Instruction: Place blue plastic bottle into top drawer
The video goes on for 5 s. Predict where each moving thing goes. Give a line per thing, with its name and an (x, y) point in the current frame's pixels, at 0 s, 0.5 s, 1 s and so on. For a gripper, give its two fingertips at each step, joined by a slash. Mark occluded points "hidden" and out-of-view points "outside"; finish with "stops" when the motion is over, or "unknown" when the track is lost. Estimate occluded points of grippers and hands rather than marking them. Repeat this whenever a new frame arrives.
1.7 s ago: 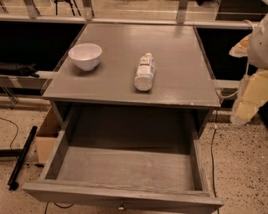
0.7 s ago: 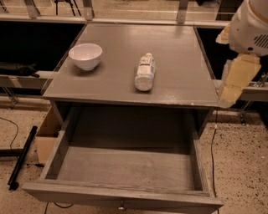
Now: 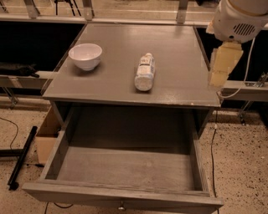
robot gripper with yellow fingers: (214, 90)/(206, 31) (206, 77)/(198, 23) (200, 70)/(186, 20) (194, 66)/(175, 17) (191, 63)/(172, 13) (190, 59)/(170, 10) (193, 56)/(171, 7) (192, 53)/(168, 3) (185, 51)/(158, 2) (179, 51)/(147, 5) (175, 54)/(137, 15)

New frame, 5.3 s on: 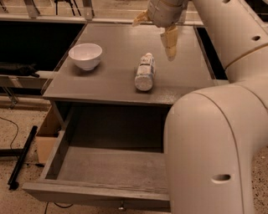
robot gripper with yellow fingers: (171, 60)/(133, 25) (167, 64)/(131, 30) (165, 65)/(129, 32) (164, 64)/(127, 32) (166, 65)/(124, 34) (174, 67)/(131, 38) (170, 68)/(127, 42) (171, 72)/(125, 50) (174, 74)/(126, 54) (173, 77)/(125, 59) (164, 79)/(116, 63)

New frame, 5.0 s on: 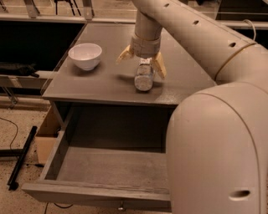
clear plastic bottle with blue label: (145, 72) (143, 72) (139, 70) (140, 70) (145, 71) (153, 71) (161, 71) (164, 77) (169, 86) (174, 90) (176, 97)
robot gripper with yellow fingers: (164, 79)/(116, 63) (155, 79)/(122, 68) (149, 79)/(128, 71) (149, 79)/(128, 71) (154, 80)/(133, 72) (163, 82)/(140, 73) (171, 83)/(147, 74) (173, 88)/(149, 79) (179, 98)/(155, 88) (185, 104)/(160, 92) (187, 110)/(161, 97)

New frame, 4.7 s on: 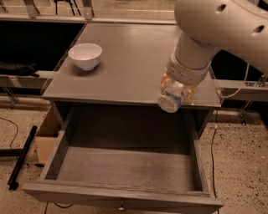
clear plastic bottle with blue label: (176, 89) (176, 100) (169, 129) (167, 132) (162, 147) (155, 160) (146, 157) (143, 156) (145, 157) (143, 156) (142, 154)
robot gripper with yellow fingers: (187, 102)/(161, 91) (188, 113)/(161, 99) (181, 141)/(153, 127) (178, 144)/(151, 129) (175, 158)/(147, 144) (169, 170)/(141, 157) (160, 166)/(131, 154) (158, 164)/(129, 152) (160, 165)/(131, 155) (158, 162)/(130, 155) (156, 159)/(128, 154)

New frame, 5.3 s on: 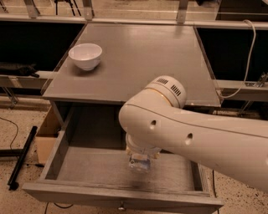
clear plastic bottle with blue label: (141, 152) (137, 153) (136, 154) (136, 154) (135, 155) (133, 155) (131, 150) stops
robot gripper with yellow fingers: (155, 158)/(128, 153) (151, 158)/(124, 154) (149, 159)/(123, 156) (148, 159)/(123, 157) (146, 159)/(122, 158) (144, 160)/(121, 160) (142, 157)/(119, 156) stops

